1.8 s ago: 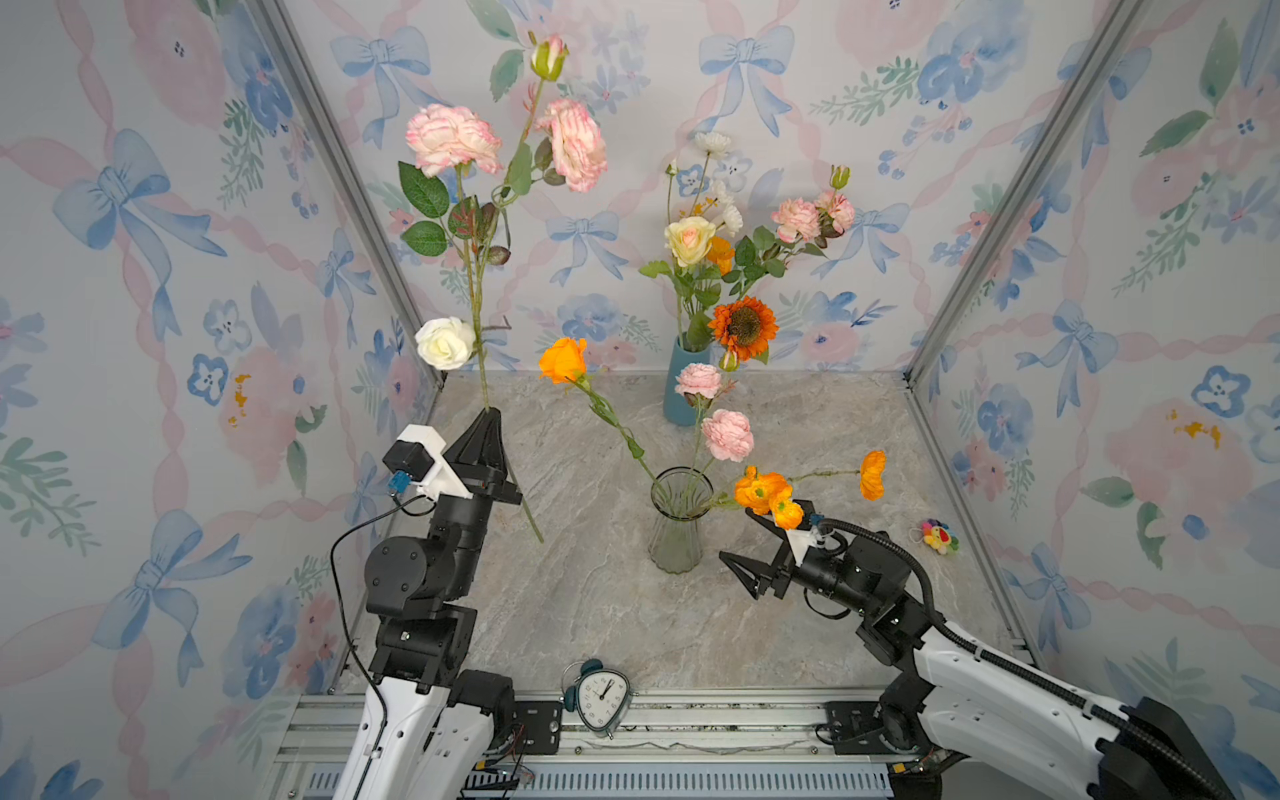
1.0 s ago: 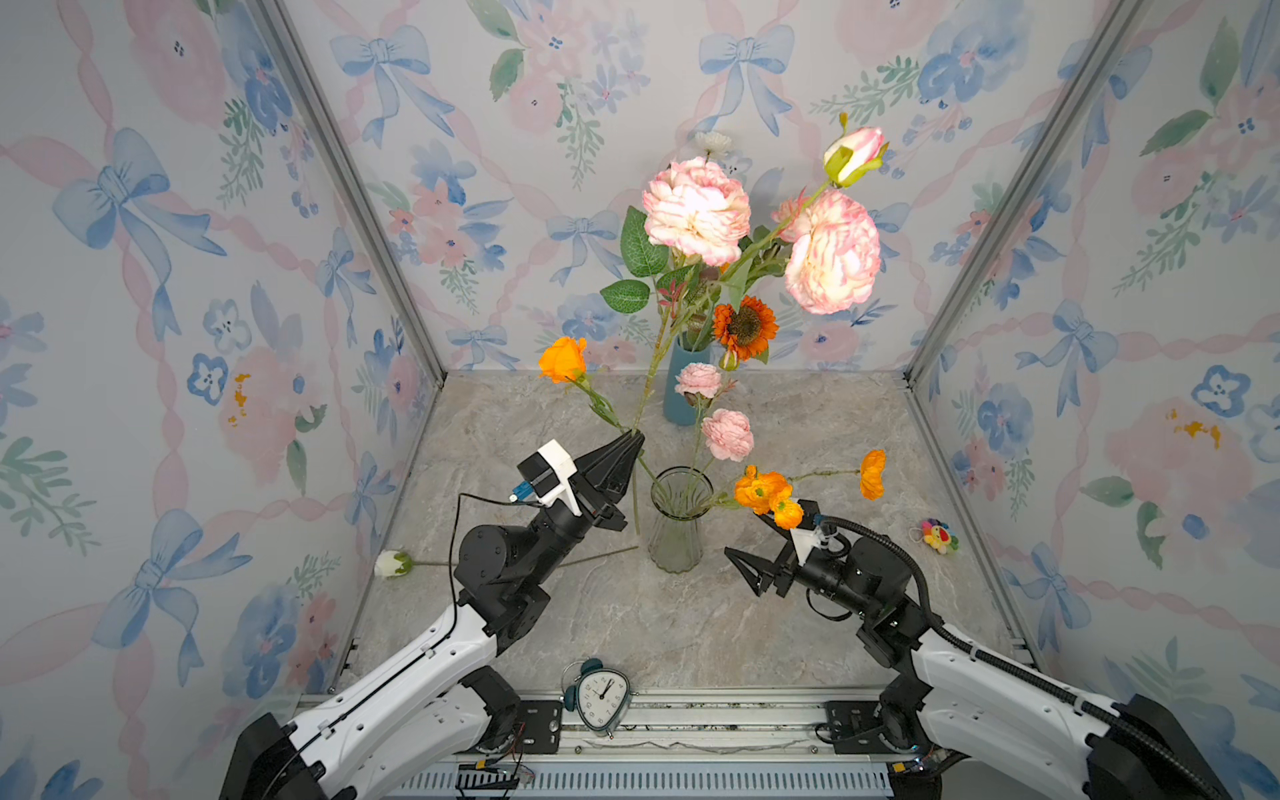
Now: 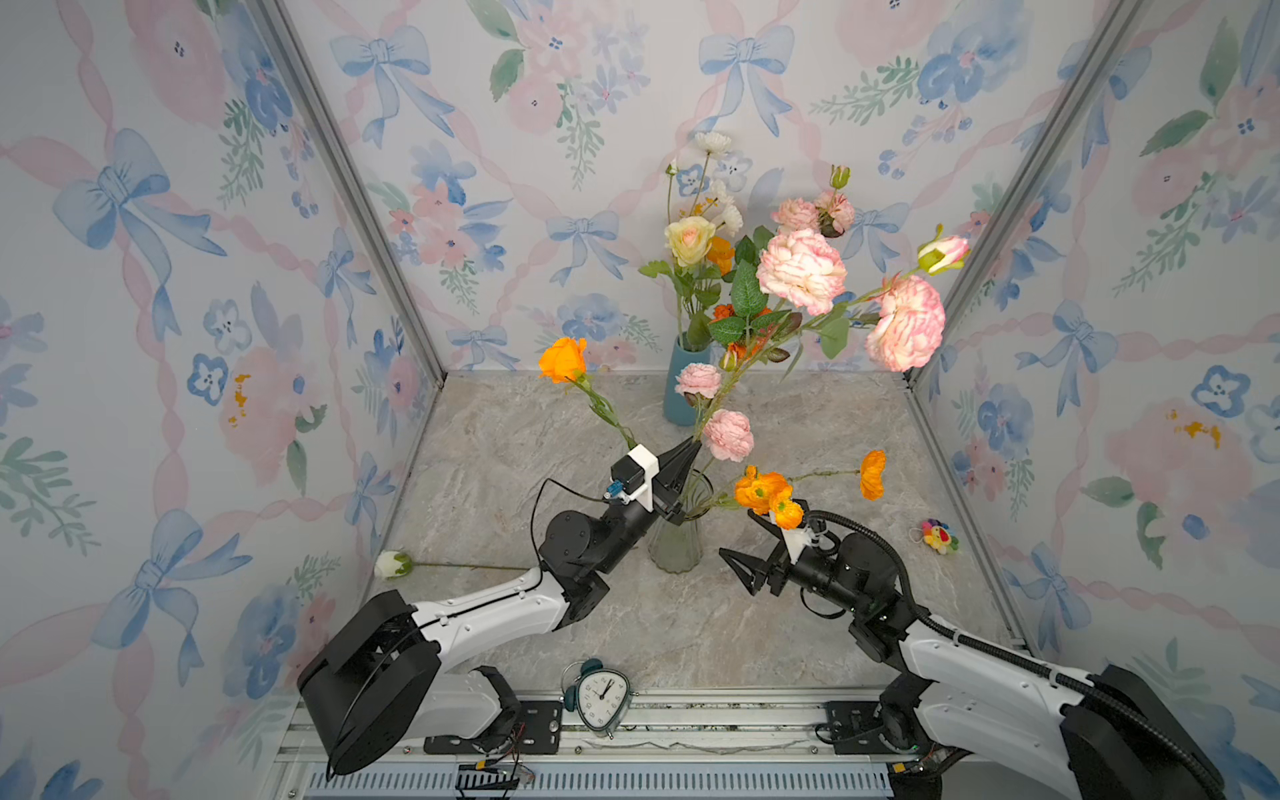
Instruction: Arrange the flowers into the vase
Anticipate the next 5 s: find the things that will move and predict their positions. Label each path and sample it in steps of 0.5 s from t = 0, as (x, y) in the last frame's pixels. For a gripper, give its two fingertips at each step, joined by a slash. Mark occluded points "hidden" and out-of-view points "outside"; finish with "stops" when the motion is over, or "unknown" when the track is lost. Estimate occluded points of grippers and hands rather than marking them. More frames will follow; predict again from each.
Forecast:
large pink peony stem with leaves: (808, 330) (774, 401) (778, 452) (808, 489) (828, 500) stops
white rose: (492, 564) (492, 564) (492, 564) (492, 564) (492, 564) (492, 564) (492, 564) (492, 564) (493, 558) (463, 477) (435, 379)
robot's left gripper: (696, 440)/(698, 442) (679, 459)/(683, 463) (662, 469)/(676, 480) (593, 451)/(613, 455) (522, 534)/(543, 508) (504, 576)/(508, 546) (494, 587)/(498, 560) (493, 583)/(498, 560) (497, 570)/(497, 568) (471, 485)/(472, 483) (484, 408)/(486, 407)
robot's right gripper: (721, 550)/(749, 513) (718, 551)/(745, 514) (725, 560)/(752, 520) (748, 580)/(781, 540) (759, 571)/(795, 548) (754, 582)/(785, 562) (759, 584)/(789, 562) (763, 589)/(792, 564) (761, 591)/(790, 566) (758, 591)/(789, 568) (757, 579)/(786, 556)

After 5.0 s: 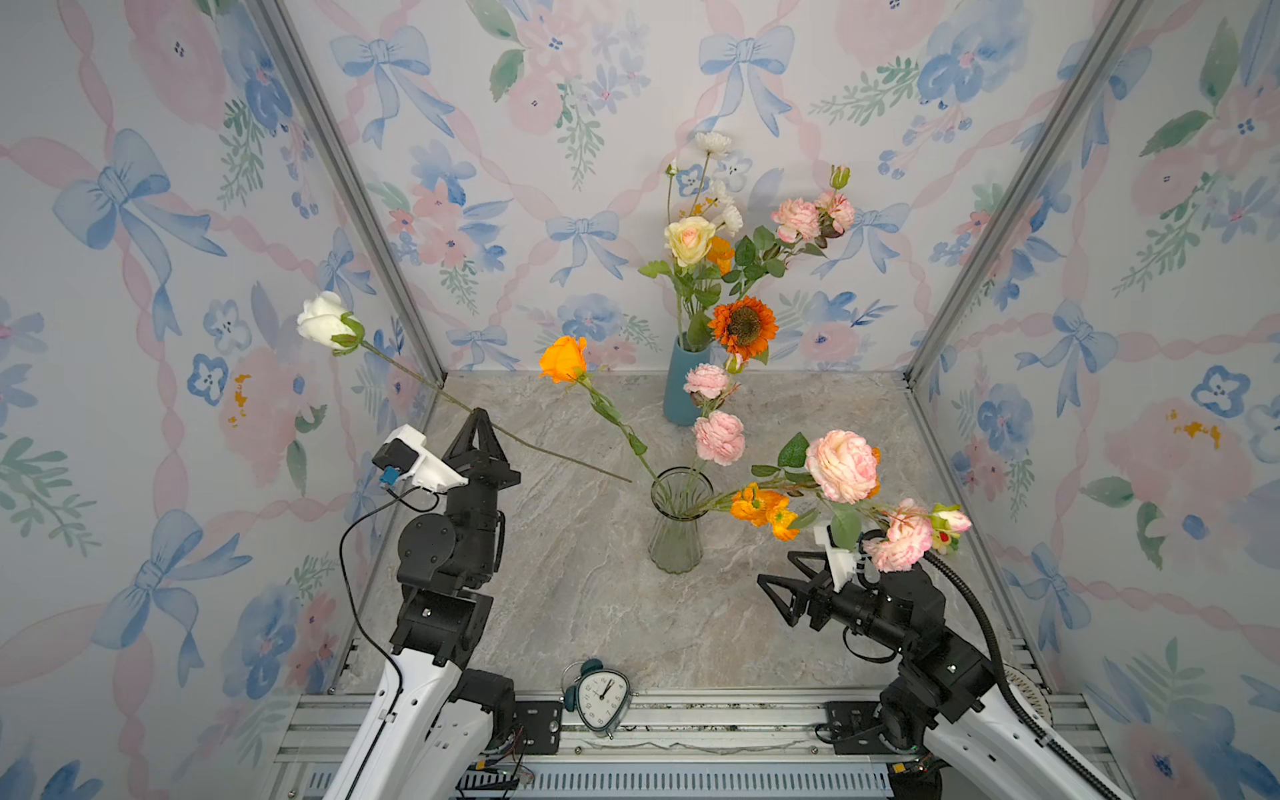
large pink peony stem with leaves: (832, 496) (828, 500) (824, 506) (823, 509) (822, 510) (825, 509) (826, 491) (812, 487) (792, 471) (786, 472) (846, 520)
white rose: (430, 382) (500, 338) (656, 384) (656, 400) (646, 415) (648, 412) (650, 412) (653, 410) (645, 406) (642, 413) (664, 390)
ribbed glass vase: (678, 520) (678, 520) (678, 520) (678, 520) (678, 520) (678, 520) (678, 520) (678, 520) (674, 520) (683, 526) (708, 513)
orange rose: (606, 414) (606, 414) (614, 408) (614, 408) (610, 410) (612, 410) (612, 408) (612, 408) (610, 401) (612, 407) (634, 393)
small pink two-bloom flower stem: (710, 430) (710, 430) (708, 432) (708, 431) (708, 430) (708, 430) (708, 430) (706, 430) (699, 423) (700, 426) (739, 411)
orange poppy stem: (774, 502) (774, 502) (772, 500) (772, 503) (772, 504) (770, 500) (755, 486) (729, 472) (717, 463) (716, 466) (763, 464)
robot's left gripper: (480, 411)/(482, 410) (546, 380)/(548, 380) (660, 420)/(662, 422) (667, 441)/(680, 450) (642, 445)/(681, 475) (639, 479)/(681, 525) (638, 495)/(671, 542) stops
robot's right gripper: (758, 579)/(787, 557) (740, 596)/(765, 566) (729, 595)/(755, 561) (731, 593)/(757, 559) (733, 581)/(764, 552) (712, 564)/(746, 532) (679, 540)/(712, 502) (657, 526)/(689, 489) (657, 516)/(677, 492) (663, 521)/(684, 495) (693, 511)/(716, 482)

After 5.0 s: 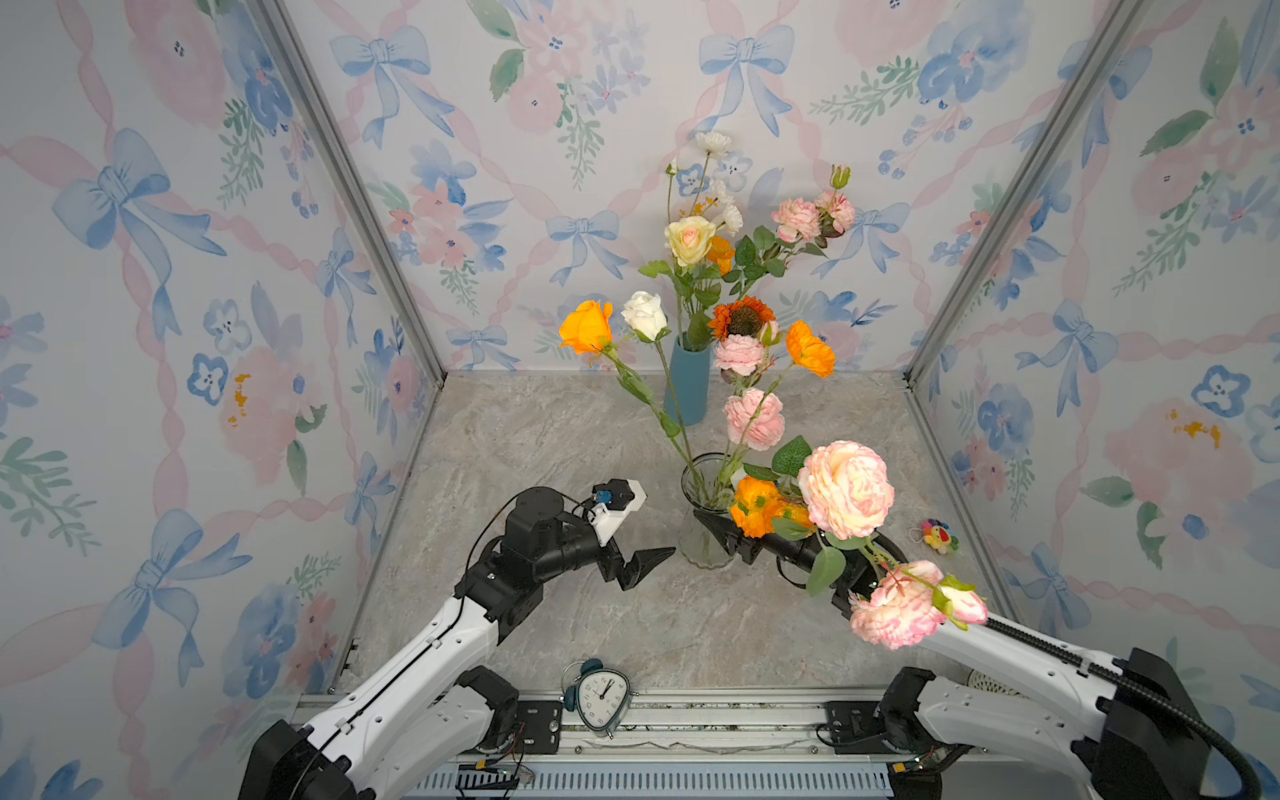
large pink peony stem with leaves: (850, 524) (930, 481) (963, 482) (942, 408) (958, 382) (904, 353) (894, 357) (877, 365) (878, 373) (903, 404) (935, 434)
white rose: (666, 388) (769, 345) (865, 321) (913, 309) (929, 306) (902, 305) (874, 300) stops
ribbed glass vase: (710, 512) (788, 480) (851, 463) (873, 448) (875, 427) (857, 412) (836, 401) stops
orange rose: (636, 392) (745, 338) (843, 302) (900, 296) (918, 294) (890, 292) (864, 285) stops
small pink two-bloom flower stem: (742, 410) (851, 382) (942, 372) (966, 356) (970, 354) (941, 346) (911, 337) stops
orange poppy stem: (766, 464) (860, 422) (930, 404) (949, 369) (948, 347) (918, 335) (889, 330) (883, 343) (884, 366) (871, 370) (869, 370)
robot's left gripper: (644, 499)/(672, 548) (678, 473)/(701, 527) (724, 463)/(741, 517) (738, 462)/(751, 517) (734, 473)/(746, 527) (735, 473)/(746, 528) (736, 474)/(746, 529) (737, 476)/(746, 531) (738, 478)/(747, 533) (725, 460)/(736, 515) (700, 436)/(719, 493)
robot's right gripper: (697, 508)/(720, 479) (777, 467)/(809, 449) (842, 443)/(882, 434) (873, 421)/(912, 421) (870, 404)/(906, 406) (859, 390)/(891, 393) (829, 381)/(859, 381) (826, 369)/(873, 370) (830, 391)/(878, 394) (851, 404)/(903, 408) (837, 443)/(886, 443)

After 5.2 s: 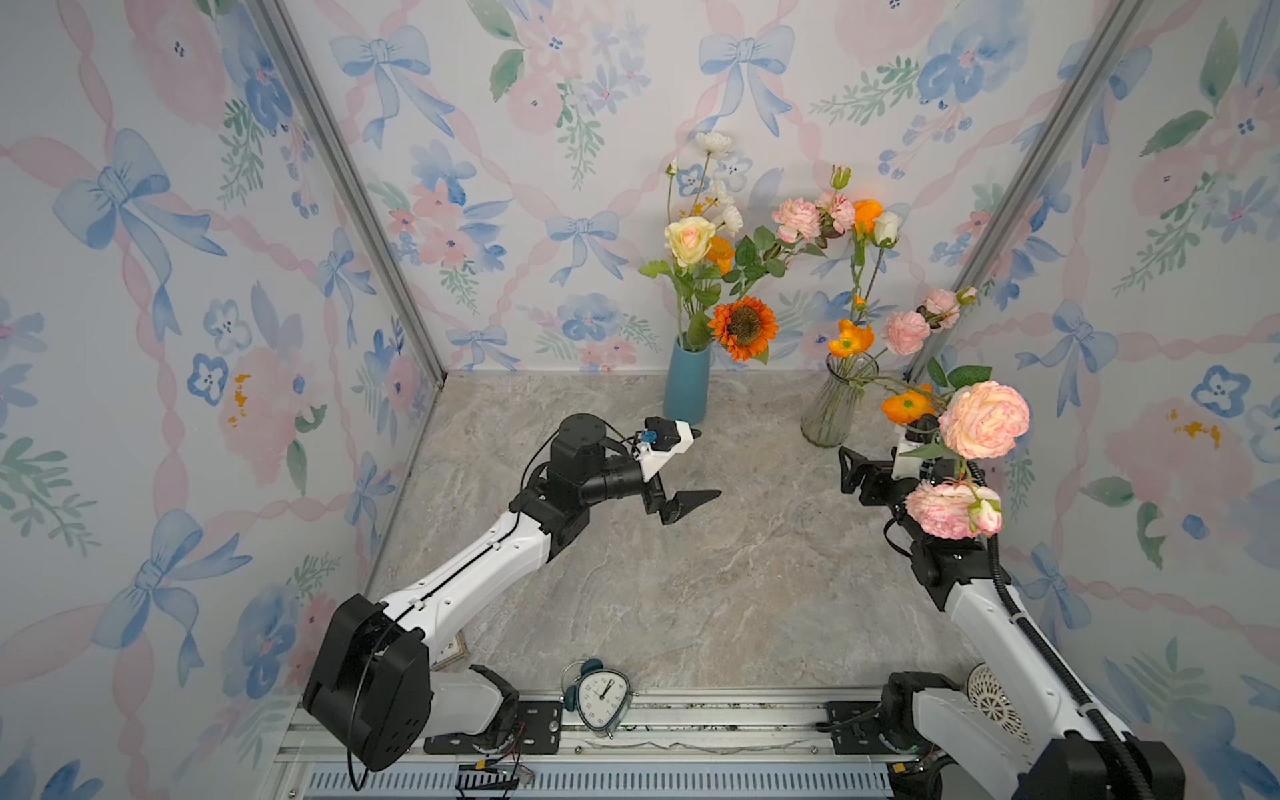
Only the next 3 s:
large pink peony stem with leaves: (948, 446) (894, 443) (866, 446) (868, 450) (866, 455) stops
robot's left gripper: (698, 435)/(717, 491) (697, 434)/(716, 490) (697, 434)/(715, 490) (643, 446)/(682, 483) (501, 521)/(556, 520) (495, 499)/(549, 498) (503, 487)/(555, 488)
robot's right gripper: (840, 450)/(891, 451) (847, 471)/(896, 479) (868, 452)/(915, 465) (886, 495)/(938, 515) (858, 524)/(910, 537) (838, 502)/(888, 506) (826, 472)/(874, 475)

